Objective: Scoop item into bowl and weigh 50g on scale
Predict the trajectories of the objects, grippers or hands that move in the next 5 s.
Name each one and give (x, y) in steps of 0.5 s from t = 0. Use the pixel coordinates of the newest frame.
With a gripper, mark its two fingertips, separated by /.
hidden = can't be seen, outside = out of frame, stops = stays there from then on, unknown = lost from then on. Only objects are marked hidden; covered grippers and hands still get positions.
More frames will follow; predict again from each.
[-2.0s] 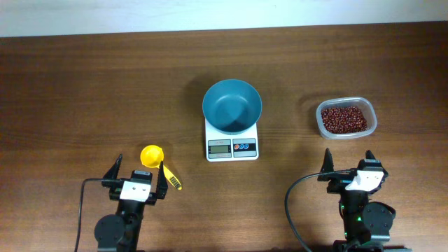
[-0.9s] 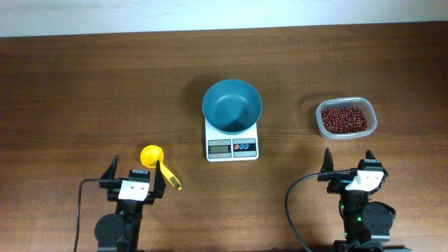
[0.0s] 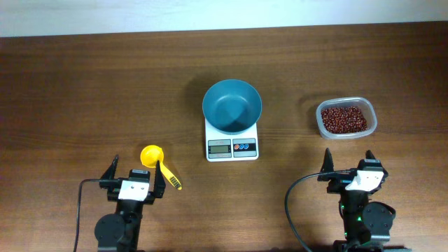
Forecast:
robot's left gripper: (118, 157)/(157, 162) (123, 156)/(161, 163) (126, 158)/(164, 165) (126, 161)/(164, 169) (123, 161)/(163, 169) (111, 144)/(153, 147) (139, 159)/(173, 161) (124, 175)/(154, 160) (129, 171)/(155, 156) (134, 167)/(154, 156) (145, 164)/(149, 161)

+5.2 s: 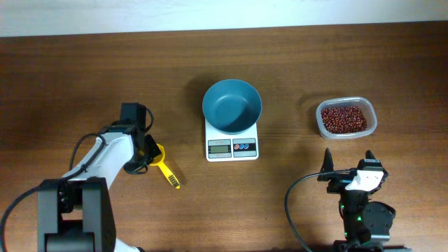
yellow measuring scoop: (159, 162) (150, 157) (148, 157) (160, 160) (167, 163) (181, 157) (177, 154) (174, 150) (177, 147) (180, 143) (183, 139)
robot's left gripper: (147, 161)/(147, 161) (133, 147)/(133, 147) (127, 153)/(127, 152) (147, 158)/(147, 158) (154, 158)/(154, 158) (169, 149)/(169, 149) (150, 144)/(150, 144) (153, 150)/(153, 150) (162, 150)/(162, 150) (164, 144)/(164, 144) (167, 150)/(167, 149)
robot's right gripper: (328, 149)/(366, 152) (328, 149)/(366, 152) (328, 149)/(366, 152) (328, 149)/(366, 152) (328, 149)/(366, 152) (328, 149)/(366, 152) (324, 149)/(359, 151) (284, 179)/(293, 170) (287, 183)/(287, 174) (289, 167)/(292, 172) (279, 164)/(290, 165)

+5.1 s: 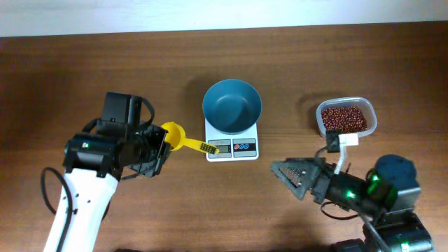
yellow measuring scoop: (183, 139) (188, 137) (188, 138) (188, 138) (190, 139) (191, 138) (192, 138) (193, 139) (193, 140) (210, 130) (245, 138)
robot's left gripper: (170, 149)/(170, 149) (175, 146)/(175, 146) (173, 146)/(173, 146) (173, 146)/(174, 146) (177, 148)/(177, 148) (178, 144)/(178, 144) (179, 145)/(179, 145) (181, 146)/(181, 146) (179, 147)/(180, 145) (163, 150)/(186, 120) (119, 159)/(147, 130)
robot's right gripper: (274, 164)/(286, 161) (222, 156)/(235, 151) (208, 150)/(216, 147) (210, 148)/(215, 146) (211, 148)/(215, 147) (211, 149)/(214, 148) (211, 149)/(214, 149) (211, 150)/(213, 150) (212, 150)/(212, 150) (223, 141)/(223, 141) (263, 151)/(263, 151)

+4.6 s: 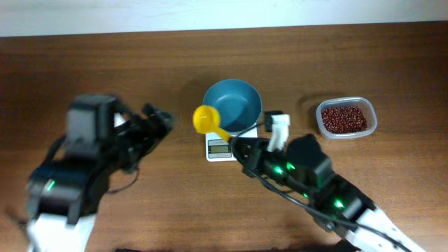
yellow measuring scoop: (214, 127) (253, 141) (280, 156) (259, 162) (211, 168) (188, 177) (191, 164) (252, 144) (329, 156) (361, 151) (366, 148)
robot's left gripper: (149, 145)/(173, 116) (119, 160)/(146, 131) (119, 162)/(146, 132) (138, 158)/(163, 131) (121, 148)/(144, 119) (117, 147)/(141, 119) (117, 147)/(141, 119) (122, 159)/(144, 133) (155, 166)/(184, 152) (208, 159)/(216, 159) (219, 163)/(226, 164)
robot's right gripper: (232, 140)/(232, 140) (270, 156)/(270, 156) (318, 174)/(318, 174) (283, 182)/(283, 182) (238, 180)/(238, 179) (207, 181)/(207, 180) (209, 179)/(209, 179) (274, 150)/(274, 150) (342, 178)/(342, 178) (375, 155)/(375, 155) (378, 151)/(378, 152)

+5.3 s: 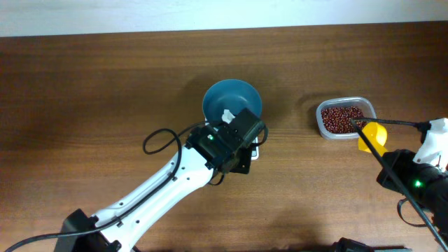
yellow measuring scoop: (377, 144) (376, 141) (375, 137) (375, 135) stops
robot's left gripper: (234, 159)/(234, 159) (232, 159)/(232, 159) (237, 152)/(237, 152) (240, 150)/(240, 150) (242, 147)/(242, 147) (240, 145)/(240, 145) (239, 144)/(239, 144) (238, 145)/(238, 145) stops
robot's right gripper: (385, 157)/(385, 157) (381, 148)/(381, 148) (381, 145)/(381, 145) (382, 143)/(382, 143) stops

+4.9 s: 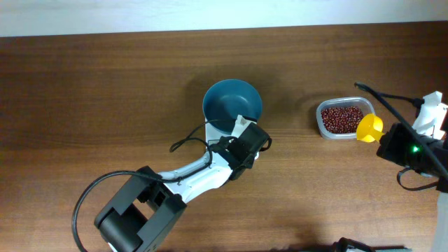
yellow measuring scoop: (376, 132) (376, 132) (377, 127) (384, 102) (394, 56) (387, 60) (372, 90) (364, 110) (362, 114) stops
robot's left gripper: (238, 147)/(238, 147) (234, 154)/(234, 154) (227, 161)/(227, 161) (139, 136)/(183, 133) (102, 123)/(140, 106) (112, 101)/(144, 82) (140, 126)/(177, 119) (162, 163)/(195, 177) (171, 151)/(200, 175) (172, 146)/(200, 171) (172, 146)/(200, 171)
robot's right gripper: (383, 140)/(383, 140) (383, 140)/(383, 140) (383, 139)/(384, 139) (389, 112)/(389, 113) (393, 74)/(394, 74) (385, 70)/(385, 70) (379, 104)/(379, 105) (373, 122)/(374, 122) stops

